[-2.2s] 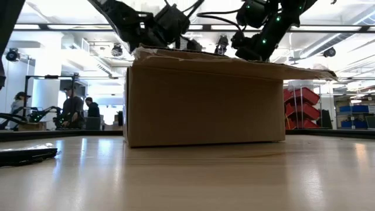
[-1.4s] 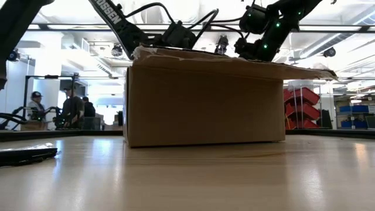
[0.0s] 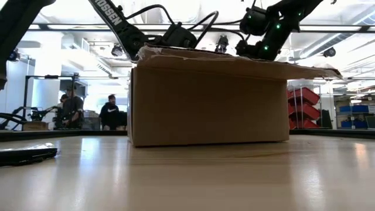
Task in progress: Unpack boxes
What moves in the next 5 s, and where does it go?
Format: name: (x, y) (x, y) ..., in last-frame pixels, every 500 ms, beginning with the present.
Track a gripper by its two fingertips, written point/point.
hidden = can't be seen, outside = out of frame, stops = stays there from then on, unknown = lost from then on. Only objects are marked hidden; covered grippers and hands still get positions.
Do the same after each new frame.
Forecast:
brown cardboard box: (212, 100) (210, 99) (210, 99) (210, 99) (204, 100) (190, 97) (178, 98) (166, 99) (158, 100) (167, 99) (172, 98)
robot's left gripper: (215, 104)/(212, 114) (216, 103)/(213, 114) (215, 111)/(211, 122) (218, 102)/(215, 113) (216, 88)/(215, 98) (223, 62)/(224, 71) (224, 60)/(225, 69) (223, 47)/(225, 55) (222, 58)/(222, 65) (222, 58)/(222, 63) (222, 56)/(222, 60)
robot's right gripper: (244, 92)/(246, 92) (247, 100)/(249, 101) (246, 98)/(247, 100) (246, 99)/(247, 100) (247, 99)/(248, 100) (239, 94)/(240, 95) (236, 92)/(237, 93) (224, 77)/(224, 79) (228, 68)/(228, 72) (222, 33)/(222, 40) (224, 27)/(225, 32)

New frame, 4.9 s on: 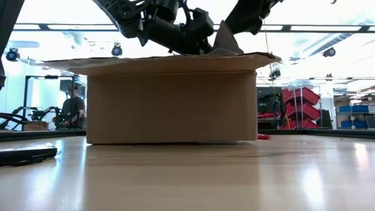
brown cardboard box: (172, 98) (174, 98) (177, 98) (180, 97) (184, 95) (184, 92) (178, 85) (176, 89) (174, 93) (173, 96) (171, 95)
robot's left gripper: (222, 56)/(222, 61) (221, 58)/(221, 61) (219, 59)/(219, 62) (219, 59)/(219, 63) (218, 61)/(218, 64) (208, 60)/(208, 63) (187, 32)/(187, 34) (180, 47)/(178, 48) (179, 56)/(177, 57) (174, 61)/(171, 62) (166, 64)/(162, 63)
robot's right gripper: (223, 30)/(223, 35) (225, 35)/(227, 36) (221, 27)/(224, 29) (222, 38)/(225, 37) (230, 46)/(231, 45) (232, 42)/(232, 42) (231, 40)/(231, 40) (228, 46)/(228, 46) (239, 53)/(239, 53) (247, 69)/(247, 69) (256, 85)/(256, 85)

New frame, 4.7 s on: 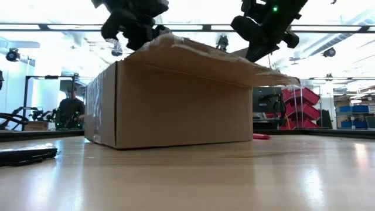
brown cardboard box: (173, 96) (169, 94) (163, 92) (159, 89) stops
robot's left gripper: (169, 63)/(165, 63) (167, 63)/(163, 63) (168, 62)/(164, 62) (152, 64)/(148, 61) (153, 71)/(147, 66) (148, 64)/(138, 56) (122, 36)/(110, 24) (95, 47)/(82, 34) (86, 62)/(72, 50) (79, 78)/(67, 67) (84, 73)/(72, 62)
robot's right gripper: (248, 70)/(248, 70) (263, 96)/(263, 96) (255, 98)/(255, 98) (251, 86)/(256, 85) (246, 59)/(252, 60) (212, 27)/(214, 34) (180, 32)/(181, 41) (148, 48)/(150, 60) (149, 58)/(151, 71) (141, 84)/(144, 97) (131, 97)/(133, 111)

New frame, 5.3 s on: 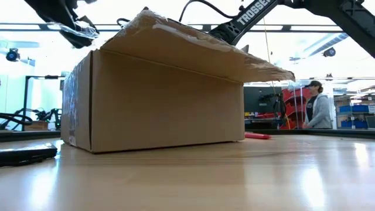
brown cardboard box: (159, 88) (159, 88) (155, 85) (155, 85) (155, 85) (156, 85) (159, 86) (166, 90) (176, 88) (187, 84) (206, 78)
robot's left gripper: (88, 47)/(75, 34) (88, 42)/(75, 29) (93, 39)/(81, 26) (94, 38)/(82, 26) (74, 45)/(60, 32) (43, 62)/(22, 48) (74, 70)/(59, 63) (87, 75)/(72, 69) (88, 76)/(73, 71) (90, 79)/(76, 75) (105, 83)/(95, 82)
robot's right gripper: (132, 95)/(134, 110) (131, 89)/(133, 106) (132, 74)/(131, 94) (136, 90)/(137, 107) (137, 90)/(138, 107) (138, 91)/(139, 108) (137, 91)/(139, 108) (137, 84)/(137, 102) (139, 71)/(138, 91) (146, 27)/(141, 50) outside/(137, 7)

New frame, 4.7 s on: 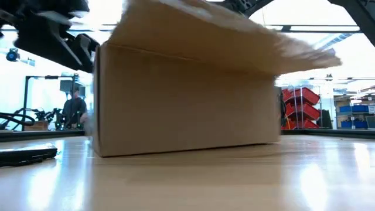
brown cardboard box: (191, 82) (212, 77) (217, 76) (237, 76) (249, 76) (250, 76) (248, 77) (247, 77) (255, 77) (269, 78) (274, 78)
robot's left gripper: (98, 78)/(86, 75) (104, 92)/(95, 92) (118, 85)/(109, 84) (132, 77)/(125, 76) (142, 67)/(135, 65) (121, 62)/(116, 60) (109, 39)/(105, 37) (114, 37)/(110, 34) (117, 85)/(112, 84) (131, 90)/(127, 90) (122, 44)/(116, 40)
robot's right gripper: (147, 2)/(139, 25) outside/(135, 8) (132, 3)/(128, 24) (131, 9)/(128, 26) (133, 33)/(132, 47) (131, 52)/(131, 65) (131, 56)/(132, 69) (133, 60)/(133, 73) (132, 62)/(133, 74) (135, 43)/(136, 56) outside/(163, 2)

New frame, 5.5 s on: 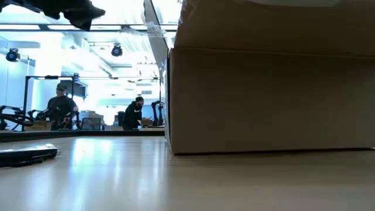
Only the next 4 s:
robot's left gripper: (104, 11)/(93, 4) (100, 2)/outside (100, 5)/outside (99, 2)/outside (66, 58)/(54, 44) (18, 104)/(6, 92) (4, 144)/outside (25, 132)/(16, 129) outside
robot's right gripper: outside (215, 3)/(213, 12) outside outside outside outside outside stops

